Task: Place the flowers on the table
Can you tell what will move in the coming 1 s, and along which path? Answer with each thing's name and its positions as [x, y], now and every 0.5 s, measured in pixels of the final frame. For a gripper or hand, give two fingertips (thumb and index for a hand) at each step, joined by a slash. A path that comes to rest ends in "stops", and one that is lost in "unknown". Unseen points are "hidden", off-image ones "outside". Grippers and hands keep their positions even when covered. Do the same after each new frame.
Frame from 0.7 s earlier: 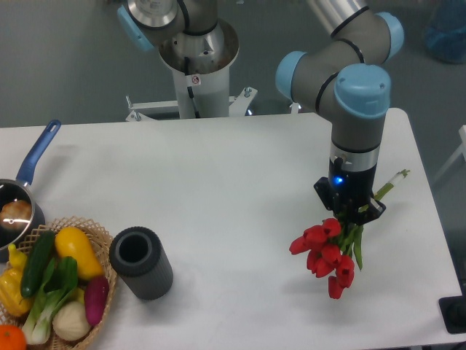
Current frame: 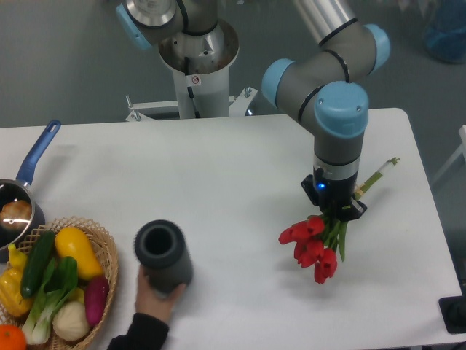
red tulip bouquet: [328, 230] [310, 229] [300, 233]
dark gray ribbed vase: [164, 257] [181, 252] [181, 252]
robot gripper: [328, 211]/[339, 219] [312, 211]/[332, 223] [299, 210]/[337, 233]
human hand: [184, 285]/[142, 266] [198, 289]/[157, 257] outside

